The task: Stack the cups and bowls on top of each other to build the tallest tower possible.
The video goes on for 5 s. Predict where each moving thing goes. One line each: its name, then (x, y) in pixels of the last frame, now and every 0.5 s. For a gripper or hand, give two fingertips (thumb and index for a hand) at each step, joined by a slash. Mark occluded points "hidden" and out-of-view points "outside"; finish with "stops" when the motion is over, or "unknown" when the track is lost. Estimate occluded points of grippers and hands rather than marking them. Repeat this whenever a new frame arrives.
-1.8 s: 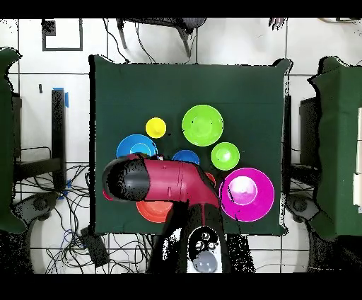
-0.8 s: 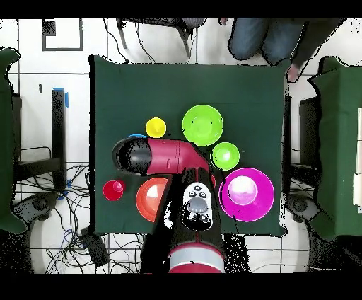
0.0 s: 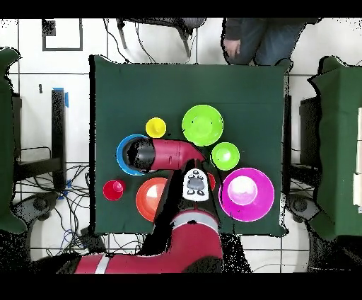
light blue bowl: (137, 155) (137, 155) (147, 158) (148, 155) (140, 151) (132, 150) (128, 151) (125, 151) (123, 151) (127, 149) (143, 148)
human hand on the left: (238, 52)/(233, 58) (249, 40)/(246, 49) (253, 41)/(249, 51) (252, 40)/(249, 51) (252, 39)/(248, 50) (252, 38)/(248, 49) (269, 30)/(264, 40) outside outside outside outside
human hand on the right: outside (284, 41)/(284, 46) (248, 36)/(245, 44) (248, 36)/(245, 43) (247, 35)/(244, 43) (247, 35)/(244, 42) (264, 30)/(262, 37) outside outside outside outside
gripper: (150, 153)/(161, 152) (153, 156)/(163, 155) (155, 156)/(165, 156) (155, 154)/(165, 154) (153, 152)/(163, 152) (143, 149)/(153, 149) (140, 149)/(146, 149) (141, 148)/(141, 148) (140, 148)/(140, 148) (143, 146)/(143, 146) (159, 146)/(159, 146)

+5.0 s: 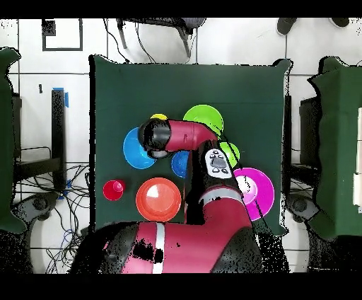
light blue bowl: (143, 148) (165, 145) (181, 144) (186, 144) (186, 145) (186, 146) (182, 148) (181, 146) (179, 144) (178, 144) (176, 146)
yellow cup: (159, 124) (171, 116) (176, 114) (177, 115) (179, 116) (180, 117) (180, 118) (179, 116) stops
large green bowl: (203, 125) (205, 124) (212, 122) (216, 121) stops
small dark blue bowl: (186, 164) (190, 167) (192, 172) (193, 174) (193, 175) stops
orange cup: hidden (209, 185) (209, 194) (209, 199) stops
gripper: (160, 146)/(160, 146) (180, 145)/(180, 145) (199, 146)/(199, 146) (202, 145)/(202, 145) (195, 145)/(205, 144) (193, 144)/(204, 143) (189, 145)/(199, 144) (185, 137)/(196, 137) (180, 131)/(191, 131) (178, 128)/(189, 128) (177, 131)/(188, 132)

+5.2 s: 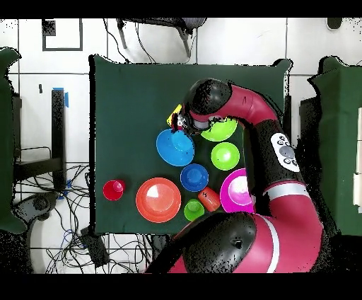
light blue bowl: (175, 147) (175, 148) (175, 148) (174, 148) (173, 138) stops
yellow cup: (179, 115) hidden hidden hidden (170, 101) (153, 82) (127, 72) (112, 70) (105, 70) (98, 71) (95, 72)
gripper: (175, 132)/(186, 133) (170, 131)/(181, 131) (166, 132)/(177, 132) (162, 133)/(172, 134) (157, 133)/(167, 134) (151, 137)/(162, 137) (148, 140)/(158, 140) (138, 148)/(148, 149) (131, 148)/(141, 148) (131, 157)/(143, 156) (133, 168)/(145, 167)

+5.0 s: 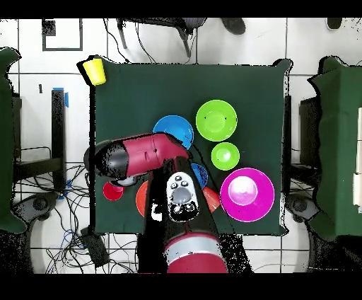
gripper: (132, 166)/(143, 165) (142, 172)/(154, 172) (155, 174)/(167, 175) (171, 178)/(183, 180) (185, 181)/(197, 183) (195, 183)/(207, 186) (201, 186)/(212, 189) (200, 184)/(210, 188) (193, 186)/(203, 189) (188, 187)/(198, 191) (183, 187)/(192, 191)

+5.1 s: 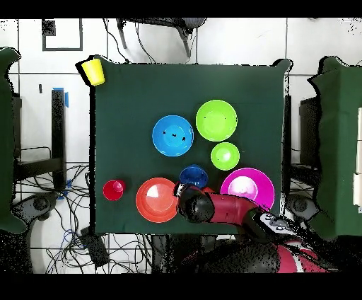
small dark blue bowl: (193, 177) (198, 172) (200, 169) stops
gripper: (180, 187)/(189, 190) (177, 185)/(187, 189) (172, 182)/(181, 185) (165, 181)/(175, 183) (165, 176)/(176, 178) (166, 173)/(177, 176) (159, 173)/(169, 175) (156, 173)/(167, 174) (165, 167)/(176, 168) (175, 164)/(186, 165) (184, 163)/(195, 164)

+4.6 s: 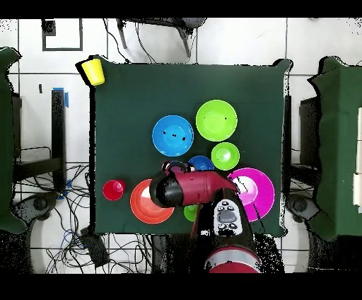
small dark blue bowl: (200, 169) (200, 169) (202, 171) (202, 171) (201, 172) (197, 172) (198, 172) (199, 169) (196, 164) (184, 162) (167, 166)
gripper: (178, 163)/(189, 164) (185, 163)/(195, 164) (188, 165)/(198, 166) (187, 168)/(196, 170) (183, 168)/(193, 170) (181, 170)/(189, 172) (186, 169)/(187, 169) (187, 169)/(187, 169) (184, 162)/(184, 162) (172, 160)/(172, 160) (154, 165)/(154, 165)

